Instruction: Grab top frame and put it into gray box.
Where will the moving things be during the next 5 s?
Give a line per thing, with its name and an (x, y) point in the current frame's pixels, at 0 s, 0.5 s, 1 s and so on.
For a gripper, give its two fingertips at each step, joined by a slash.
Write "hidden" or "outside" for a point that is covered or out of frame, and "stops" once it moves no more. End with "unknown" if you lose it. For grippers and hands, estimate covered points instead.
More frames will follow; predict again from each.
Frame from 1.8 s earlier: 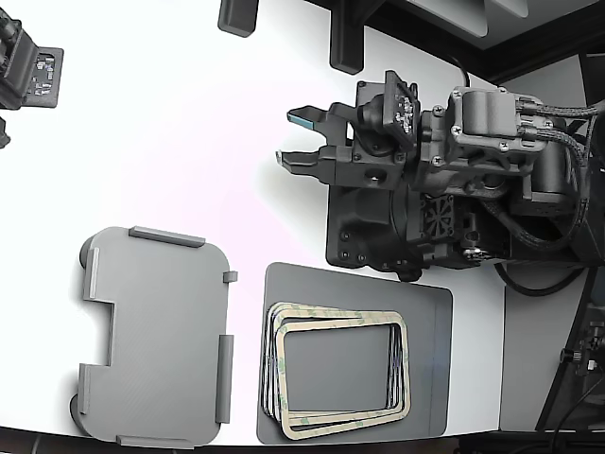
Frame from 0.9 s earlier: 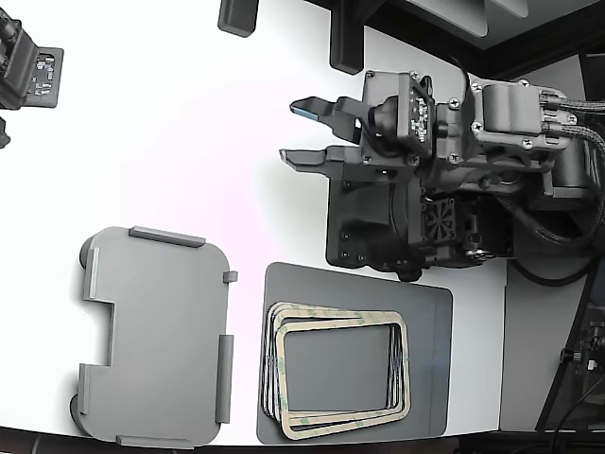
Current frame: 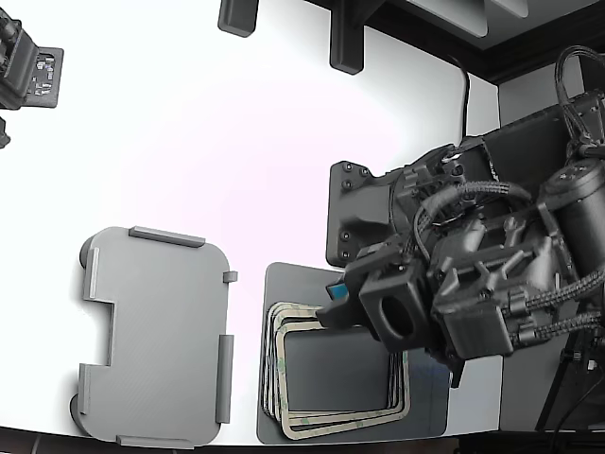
tan rectangular frame: (343, 373) (343, 373) (343, 373) (343, 373) (343, 373) (343, 373) (343, 373) (343, 373) (343, 373) (344, 373) (356, 383)
black robot gripper: (327, 289)/(317, 316) (347, 328)/(343, 359) (366, 367)/(369, 402) (382, 399)/(389, 438) (379, 410)/(382, 441) (376, 417)/(376, 443) (373, 417)/(374, 442) (372, 418)/(373, 437) (371, 415)/(372, 430) (368, 414)/(370, 428) (379, 427)/(381, 440)

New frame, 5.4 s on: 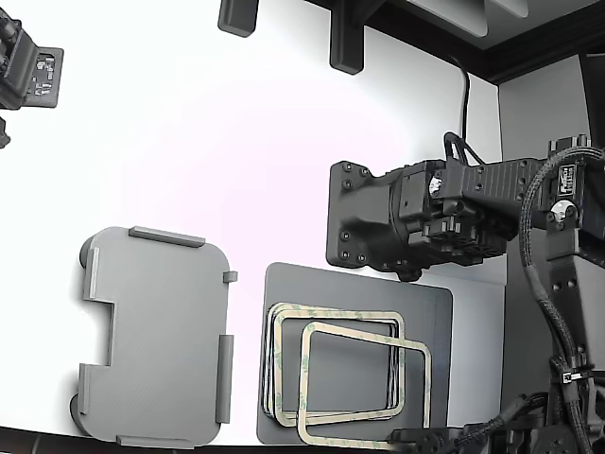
tan rectangular frame: (365, 391) (365, 410) (328, 422) (257, 401) (206, 365) (171, 336) (170, 344) (165, 343) stops
black robot gripper: (388, 438)/(389, 449) (380, 452)/(383, 452) (295, 404)/(301, 418) (256, 325)/(254, 339) (238, 303)/(235, 313) (225, 299)/(224, 306) (224, 305)/(222, 313) (219, 305)/(217, 313) (219, 304)/(217, 311) stops

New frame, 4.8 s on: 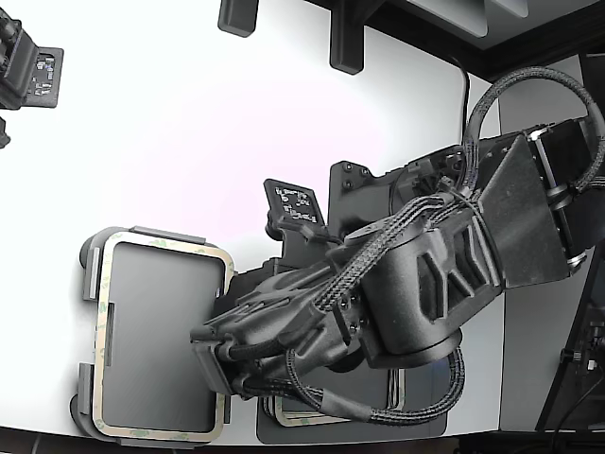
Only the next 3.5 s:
black robot gripper: (216, 303)/(215, 310) (213, 303)/(211, 310) (211, 300)/(207, 311) (203, 274)/(190, 289) (224, 191)/(205, 216) (279, 108)/(265, 149) (294, 108)/(283, 151) (290, 113)/(279, 155)

